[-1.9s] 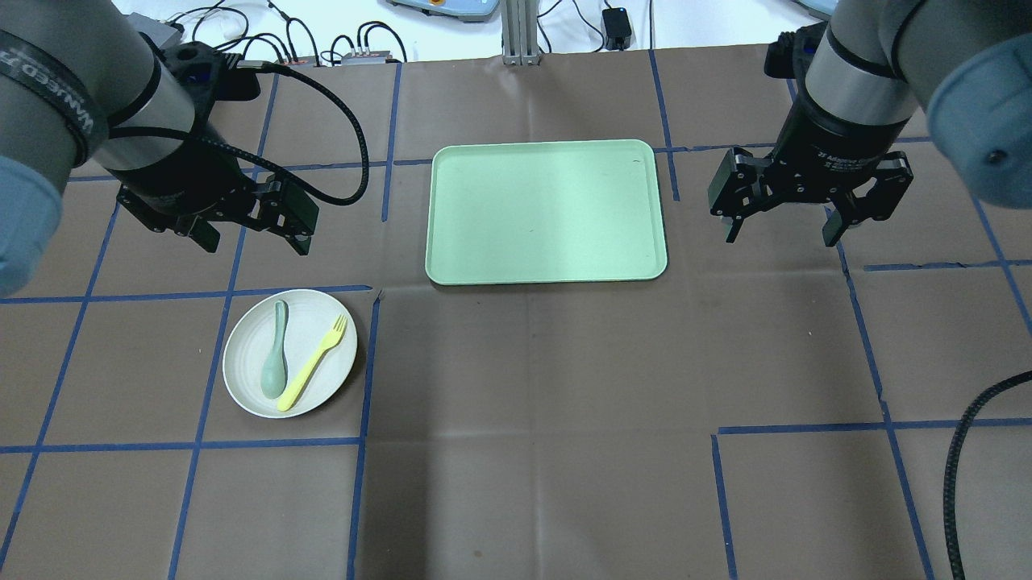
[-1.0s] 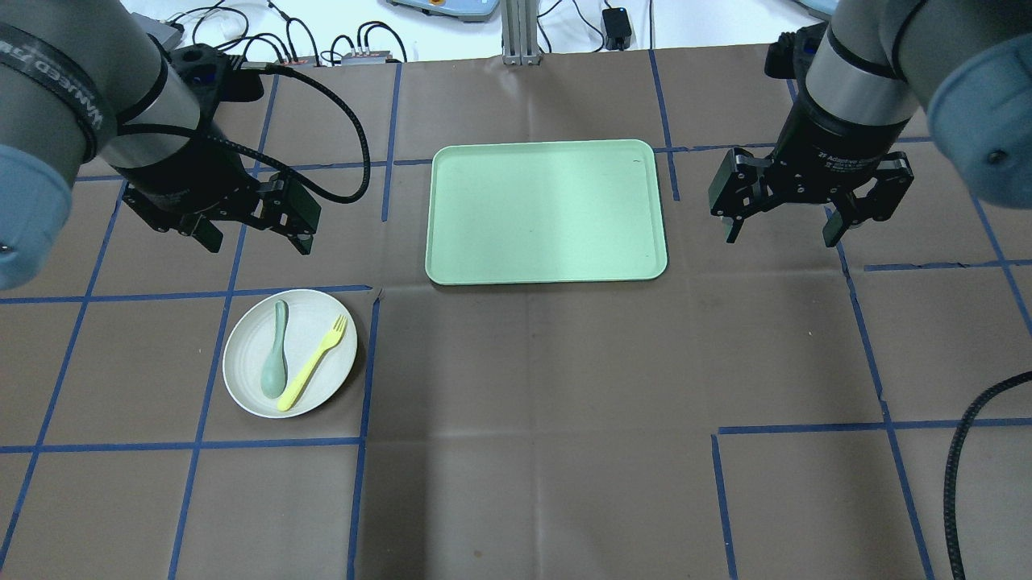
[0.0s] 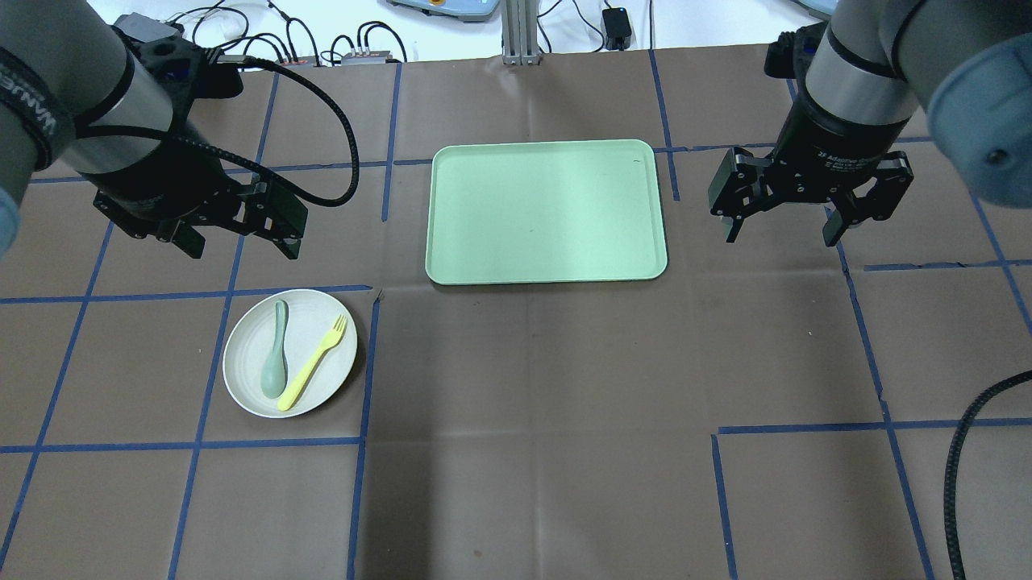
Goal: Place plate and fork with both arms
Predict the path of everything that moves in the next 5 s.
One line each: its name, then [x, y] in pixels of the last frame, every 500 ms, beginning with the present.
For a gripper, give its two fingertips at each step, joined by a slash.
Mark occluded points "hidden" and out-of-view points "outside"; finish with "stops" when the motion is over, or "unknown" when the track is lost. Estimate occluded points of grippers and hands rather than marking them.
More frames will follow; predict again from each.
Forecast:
robot's left gripper: [207, 249]/[294, 249] [206, 273]/[293, 272] [185, 303]/[259, 305] [176, 311]/[239, 317] [192, 315]/[243, 324] [198, 327]/[243, 334] [211, 334]/[251, 338] [220, 338]/[254, 342] [232, 343]/[250, 345] [239, 344]/[244, 344] [239, 337]/[241, 337]

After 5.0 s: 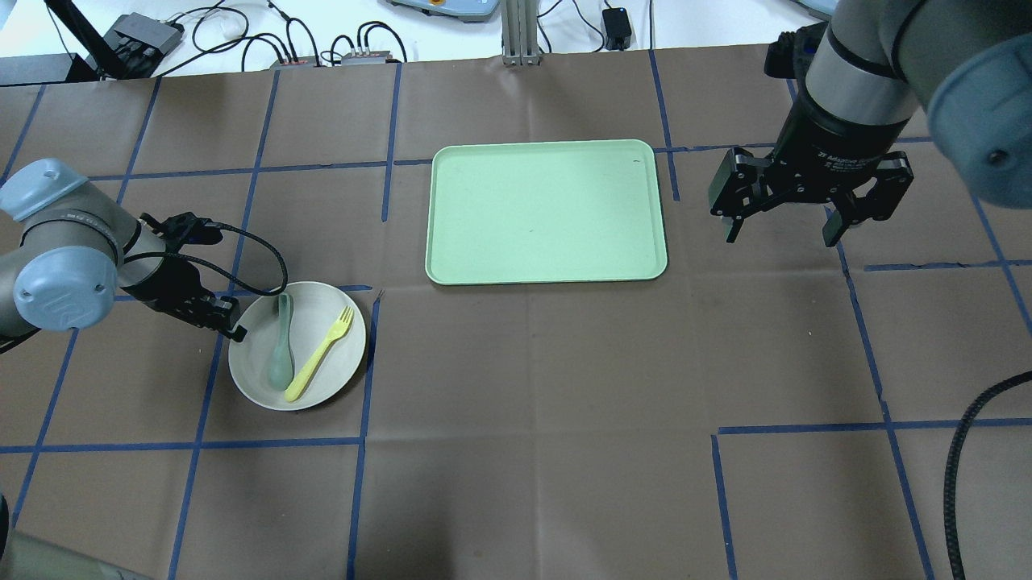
white round plate: [297, 346] [309, 327] [365, 282] [449, 224] [517, 202] [529, 201] [534, 201] stops
yellow fork: [319, 354] [333, 334] [388, 290] [468, 232] [535, 211] [546, 209] [550, 209] stops
pale green spoon: [282, 345] [294, 327] [349, 285] [431, 225] [499, 203] [512, 203] [514, 203] stops
robot's left gripper: [240, 336]/[242, 336] [249, 322]/[251, 322] [298, 283]/[300, 283] [386, 218]/[388, 218] [456, 195]/[458, 195] [468, 196]/[470, 196] [472, 196]/[474, 196] [475, 197]/[482, 196] [446, 177]/[486, 176] [348, 150]/[415, 156] [250, 176]/[332, 193]
robot's right gripper: [733, 234]/[823, 238] [733, 234]/[823, 238] [733, 234]/[823, 238] [733, 235]/[823, 239] [733, 235]/[823, 239] [733, 235]/[823, 239] [732, 235]/[823, 239] [733, 235]/[823, 239] [732, 235]/[823, 240] [732, 235]/[822, 239] [734, 212]/[817, 215]

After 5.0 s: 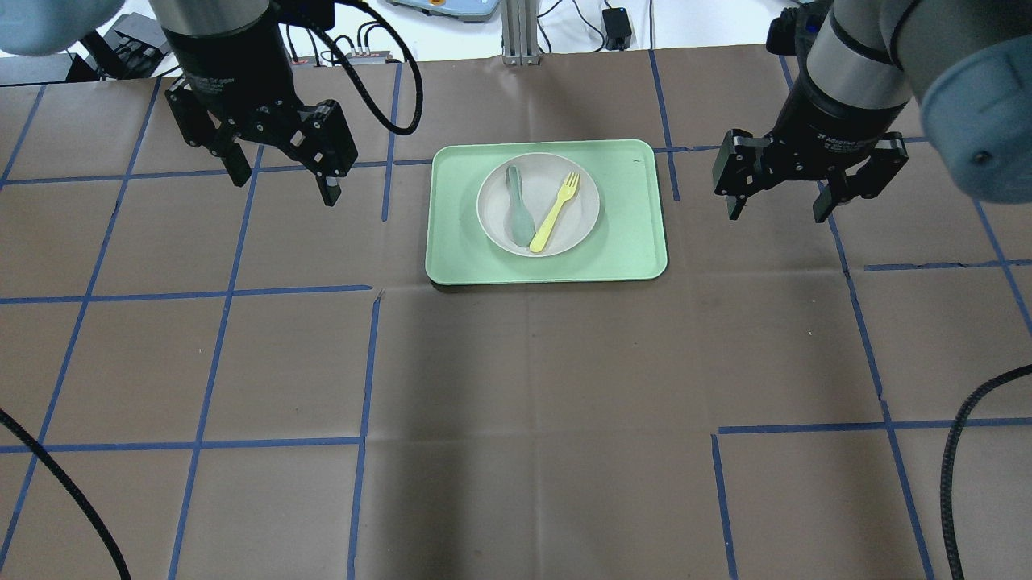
robot's left gripper: [249, 182]/[331, 199] [271, 229]/[350, 242] [256, 241]/[337, 250] [249, 253]/[329, 259] stops
robot's right gripper: [735, 211]/[815, 214] [720, 196]/[789, 198] [644, 176]/[708, 179] [559, 160]/[616, 163] [541, 176]/[591, 180] [542, 189]/[585, 192] [544, 196]/[579, 198] [546, 200]/[574, 203] [545, 208]/[573, 210] stops

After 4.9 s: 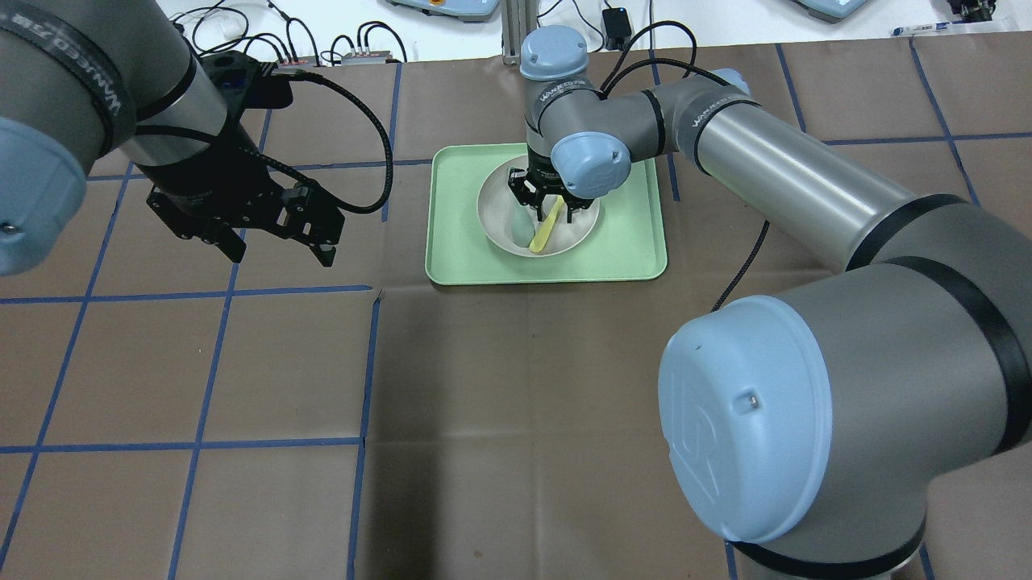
yellow fork: [555, 211] [556, 213] [555, 210] [553, 204] [553, 182] [586, 180] [637, 190] [629, 200] [622, 207] stops
robot's right gripper: [545, 214]/[572, 216] [548, 217]/[572, 219] [555, 215]/[563, 215] [554, 210]/[559, 211] [554, 187]/[560, 187] [590, 185]/[596, 185] [634, 195]/[640, 195] [627, 207]/[632, 207] [623, 210]/[629, 210] [616, 207]/[639, 208] [616, 194]/[651, 195]

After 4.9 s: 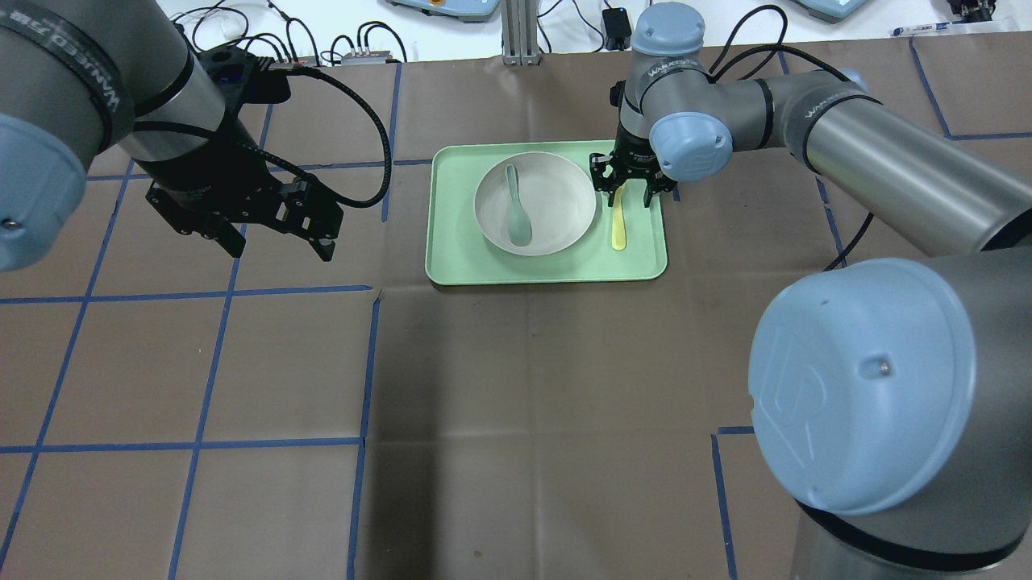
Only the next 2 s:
robot's right gripper: [615, 199]/[648, 200] [628, 179]/[689, 178] [692, 189]/[766, 188] [721, 214]/[806, 214] [731, 216]/[818, 215]

